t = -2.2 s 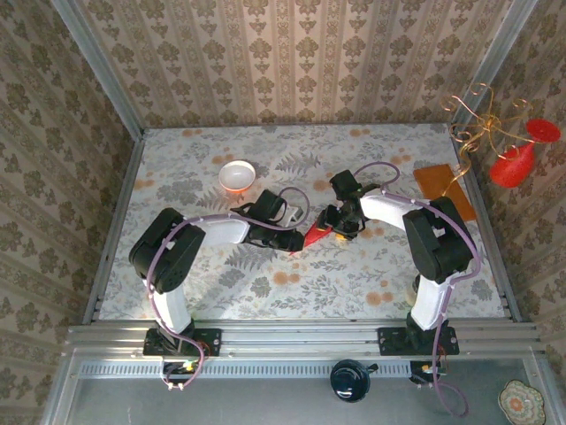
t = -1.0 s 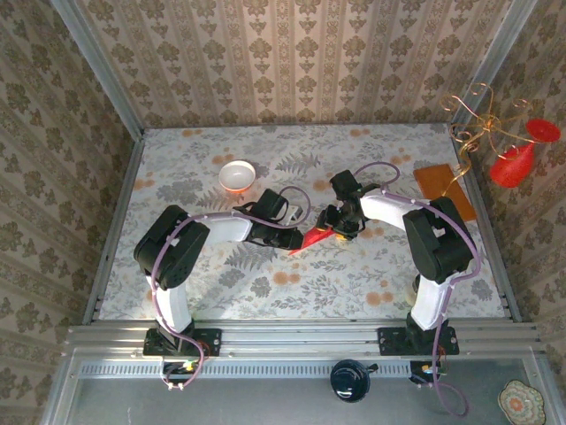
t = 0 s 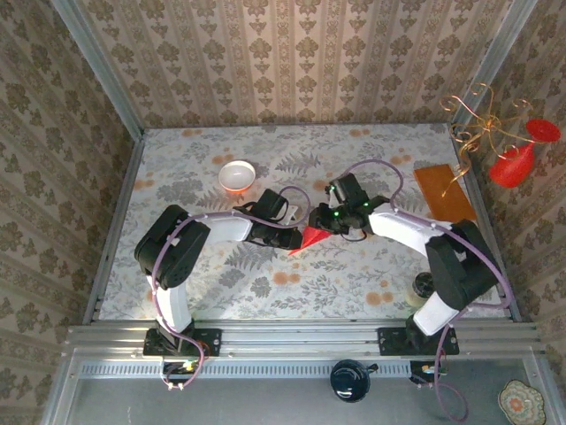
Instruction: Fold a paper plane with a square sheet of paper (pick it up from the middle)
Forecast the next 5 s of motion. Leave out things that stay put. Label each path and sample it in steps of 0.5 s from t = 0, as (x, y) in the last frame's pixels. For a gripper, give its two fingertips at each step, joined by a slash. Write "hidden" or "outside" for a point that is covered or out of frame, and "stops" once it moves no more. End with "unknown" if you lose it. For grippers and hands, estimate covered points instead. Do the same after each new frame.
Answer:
robot's right gripper: (311, 222)/(318, 224) (310, 224)/(315, 226) (314, 226)/(319, 227) (316, 227)/(321, 229) (318, 230)/(323, 232) (317, 230)/(323, 232) (317, 230)/(323, 232) (317, 230)/(322, 232) (321, 222)/(331, 226) (328, 223)/(345, 229) (331, 226)/(344, 230)

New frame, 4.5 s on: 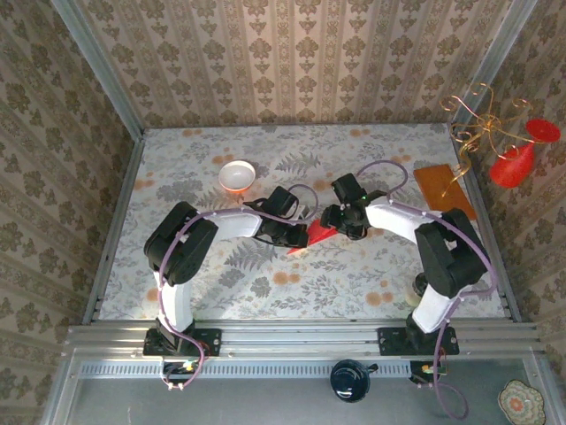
robot's right gripper: (328, 223)/(346, 229) (331, 226)/(344, 230) (334, 228)/(344, 231) (335, 228)/(344, 231) (334, 227)/(344, 231) (330, 220)/(341, 223) (315, 227)/(317, 228) (317, 233)/(318, 234) (318, 234)/(319, 234) (318, 233)/(319, 234) (329, 222)/(331, 223)

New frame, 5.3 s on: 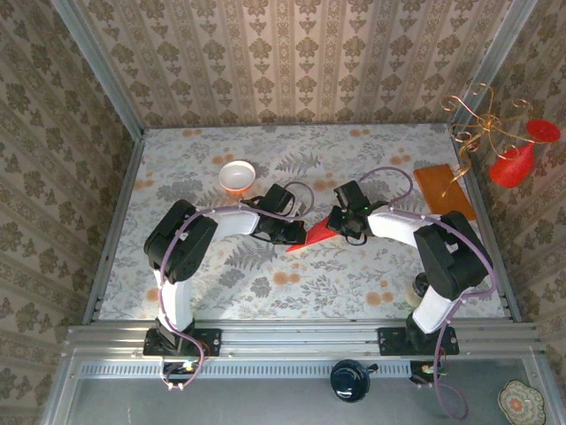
robot's left gripper: (304, 242)/(305, 242) (304, 242)/(305, 242) (304, 242)/(305, 242) (305, 242)/(305, 242) (305, 242)/(305, 242) (305, 242)/(306, 242) (304, 242)/(305, 242) (306, 240)/(308, 240) (305, 244)/(306, 244) (294, 254)/(294, 254) (274, 251)/(277, 251)
robot's right gripper: (336, 224)/(337, 224) (339, 227)/(340, 228) (350, 220)/(352, 221) (320, 232)/(321, 233) (321, 232)/(322, 232) (360, 218)/(361, 219) (318, 225)/(319, 225) (316, 230)/(316, 230) (316, 230)/(317, 230) (316, 230)/(317, 230) (317, 228)/(322, 230)

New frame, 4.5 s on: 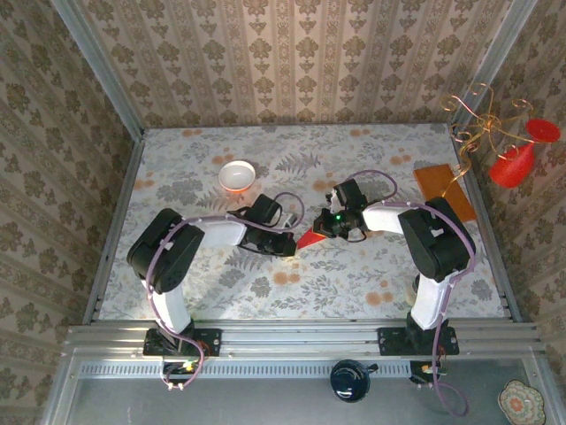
red folded paper: (317, 233) (318, 234) (319, 235) (320, 236) (320, 236) (320, 236) (322, 238) (325, 240) (322, 234) (286, 234) (277, 237)
robot's left gripper: (294, 253)/(294, 253) (274, 251)/(277, 251) (231, 221)/(247, 217) (218, 221)/(241, 216) (218, 222)/(241, 217) (218, 222)/(241, 217) (218, 223)/(242, 218) (218, 224)/(242, 218) (216, 226)/(239, 218) (219, 225)/(236, 213) (248, 239)/(262, 230)
robot's right gripper: (316, 230)/(317, 230) (317, 229)/(322, 230) (325, 213)/(345, 219) (313, 226)/(333, 232) (324, 232)/(335, 236) (316, 223)/(334, 230) (322, 229)/(335, 234) (330, 231)/(334, 233) (328, 223)/(329, 223) (283, 215)/(284, 215) (291, 233)/(291, 233)

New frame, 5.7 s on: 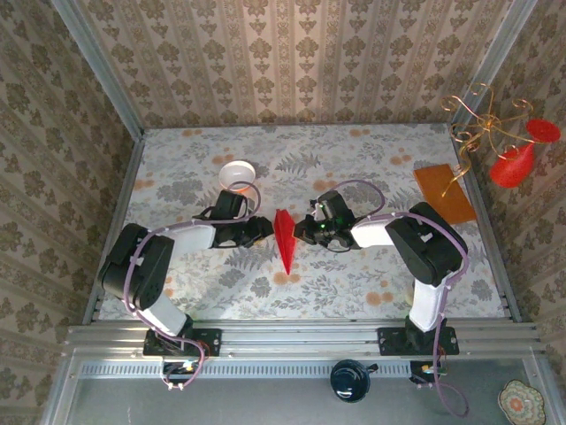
red folded paper: (284, 238) (283, 238) (284, 236) (286, 230) (283, 233) (283, 235) (283, 236) (283, 236) (284, 236) (286, 235) (301, 218)
robot's left gripper: (265, 237)/(273, 232) (264, 232)/(273, 227) (273, 232)/(275, 231) (270, 224)/(270, 223) (268, 228)/(268, 228) (269, 228)/(270, 228) (270, 229)/(270, 229) (270, 229)/(270, 229) (270, 229)/(270, 229) (268, 229)/(271, 228) (235, 222)/(249, 215)
robot's right gripper: (294, 233)/(295, 233) (294, 233)/(295, 233) (295, 233)/(295, 233) (304, 225)/(305, 225) (307, 231)/(309, 232) (297, 227)/(308, 230) (277, 243)/(292, 243) (276, 245)/(291, 244) (284, 243)/(293, 243) (286, 241)/(289, 241) (305, 221)/(307, 221)

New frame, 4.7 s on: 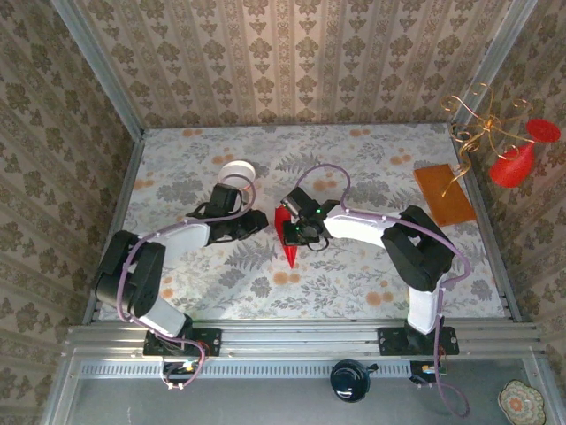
red folded paper: (287, 235) (306, 214) (318, 203) (316, 203) (314, 203) (313, 202) (312, 201) (311, 200) (314, 196) (317, 192) (317, 192)
robot's left gripper: (260, 227)/(267, 223) (225, 225)/(243, 216) (218, 232)/(242, 221) (215, 234)/(241, 222) (215, 234)/(241, 222) (215, 234)/(241, 222) (215, 235)/(241, 223) (216, 236)/(242, 224) (216, 235)/(242, 224) (198, 208)/(226, 197) (153, 222)/(184, 207)
robot's right gripper: (289, 238)/(290, 238) (317, 205)/(318, 205) (319, 207)/(324, 207) (318, 211)/(326, 210) (316, 210)/(327, 208) (316, 208)/(328, 206) (315, 211)/(326, 209) (312, 210)/(325, 208) (314, 203)/(326, 203) (316, 177)/(337, 177) (379, 200)/(414, 207)

